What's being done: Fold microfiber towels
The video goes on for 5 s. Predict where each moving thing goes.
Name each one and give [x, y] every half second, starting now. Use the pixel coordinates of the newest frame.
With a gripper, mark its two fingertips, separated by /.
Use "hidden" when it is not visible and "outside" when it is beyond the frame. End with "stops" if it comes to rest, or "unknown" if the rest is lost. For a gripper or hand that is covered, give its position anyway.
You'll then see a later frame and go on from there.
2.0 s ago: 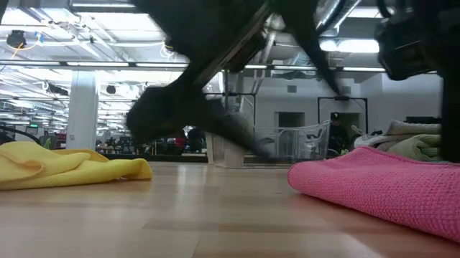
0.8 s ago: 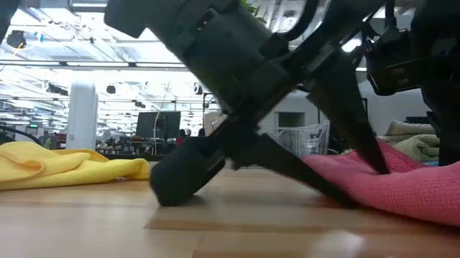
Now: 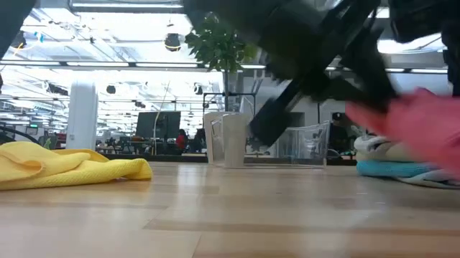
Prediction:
pink microfiber towel: [428, 130] [430, 75] [433, 102] [433, 115] [433, 120] stops
yellow microfiber towel: [57, 167] [57, 167] [57, 167] [57, 167] [57, 167] [57, 167] [57, 167] [57, 167] [57, 166] [60, 149] [67, 108]
robot's left gripper: [398, 118]/[399, 117] [376, 64]/[376, 63] [382, 96]/[382, 96] [374, 108]/[377, 103] [364, 93]/[376, 77] [312, 37]/[327, 20] outside [7, 44]/[44, 37] outside/[35, 131] [33, 148]/[55, 142] [89, 85]/[90, 84]
robot's right gripper: outside [441, 70]/[441, 70] [439, 93]/[439, 93] [442, 108]/[444, 108] [437, 107]/[448, 105] [429, 104]/[440, 108] [425, 108]/[433, 113] [347, 52]/[358, 73] [327, 86]/[339, 105] [299, 88]/[313, 109] [258, 46]/[267, 72]

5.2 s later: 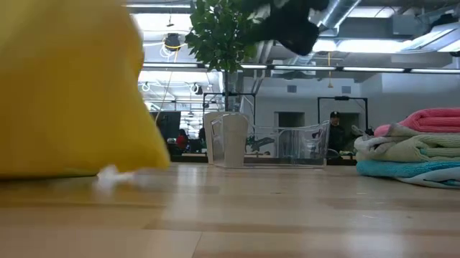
yellow microfiber towel: [70, 92] [36, 93] [12, 102] [4, 112] [10, 101] [21, 77] [47, 62] [83, 52] [218, 89] [327, 118] [324, 118]
robot's left gripper: outside outside outside outside outside outside outside outside outside outside [243, 78]/[266, 64]
robot's right gripper: [242, 16]/[246, 46] outside/[199, 34] outside/[92, 47] outside/[16, 88] outside [3, 138]/[4, 138] outside outside outside outside outside

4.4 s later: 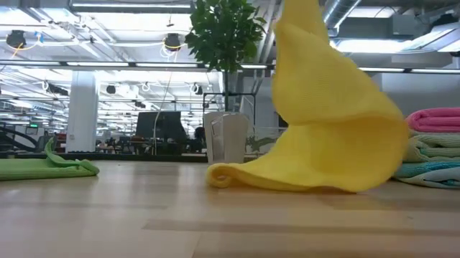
yellow microfiber towel: [327, 118] [325, 118] [322, 118] [320, 118] [322, 118] [300, 106] [259, 87] [243, 85] [240, 82] [246, 82] [199, 143]
robot's left gripper: outside [250, 64]/[271, 48] [253, 74]/[275, 61] [259, 103]/[282, 91] [272, 107]/[280, 102] [256, 46]/[257, 46] outside outside outside outside [106, 3]/[106, 3]
robot's right gripper: outside outside outside outside outside outside outside outside outside outside [406, 6]/[406, 6]

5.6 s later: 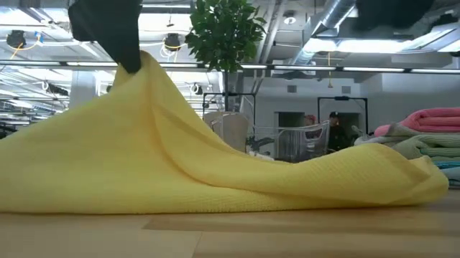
yellow microfiber towel: [183, 162] [183, 162] [190, 161] [196, 160] [211, 155] [237, 145] [246, 144] [241, 149] [238, 152] [237, 154] [243, 150]
robot's left gripper: [133, 67]/[133, 67] [136, 66]/[137, 66] [140, 66]/[140, 66] [141, 67]/[141, 66] [137, 67]/[137, 66] [144, 69]/[144, 69] [146, 70]/[146, 69] [147, 70]/[147, 70] [151, 70]/[151, 70] stops
robot's right gripper: [366, 11]/[355, 31] [333, 150]/[314, 151] [318, 179]/[302, 178] [317, 177]/[316, 177] [349, 123]/[347, 124] [353, 93]/[352, 94] [361, 95]/[357, 96] [357, 93]/[349, 97] [383, 104]/[356, 114] [395, 137]/[372, 141] [375, 139]/[374, 139]

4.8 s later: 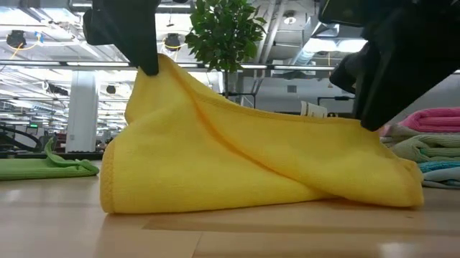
yellow microfiber towel: [239, 153] [247, 138] [240, 99] [240, 87] [250, 88] [250, 82] [243, 87] [235, 114] [238, 149] [242, 165] [248, 167]
robot's left gripper: [152, 70]/[153, 70] [146, 66]/[146, 65] outside outside [185, 6]/[185, 5] outside outside [113, 1]/[113, 0] [143, 88]/[143, 88] [152, 126]/[152, 126] [164, 129]/[164, 129]
robot's right gripper: [368, 128]/[355, 132] [411, 93]/[411, 93] [431, 19]/[431, 19] outside outside outside outside [435, 15]/[435, 15] [346, 120]/[346, 120] [343, 134]/[343, 134] [340, 134]/[340, 134]

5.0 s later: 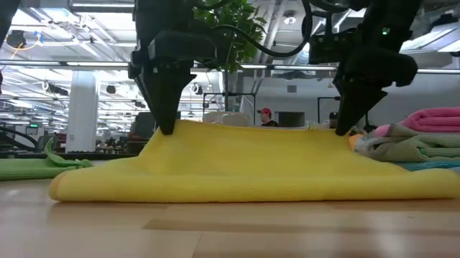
yellow microfiber towel: [248, 167] [241, 162] [242, 163] [246, 173] [248, 178] [249, 179] [252, 180] [252, 179] [253, 180] [261, 180] [270, 179]
robot's left gripper: [164, 129]/[164, 129] [152, 116]/[152, 116] [162, 112]/[162, 112] [160, 121]/[162, 121] [181, 91]/[196, 89] [190, 142]/[200, 139] [194, 161]/[200, 158] [215, 71]/[221, 63] [192, 68]/[200, 58] [182, 109]/[191, 99] [178, 126]/[187, 118]
robot's right gripper: [340, 134]/[340, 134] [333, 133]/[333, 133] [333, 133]/[333, 132] [331, 134]/[331, 133] [321, 102]/[321, 105] [353, 156]/[353, 157] [371, 167]/[370, 166] [458, 76]/[432, 86] outside/[437, 165] outside/[435, 203] [407, 124]/[401, 124]

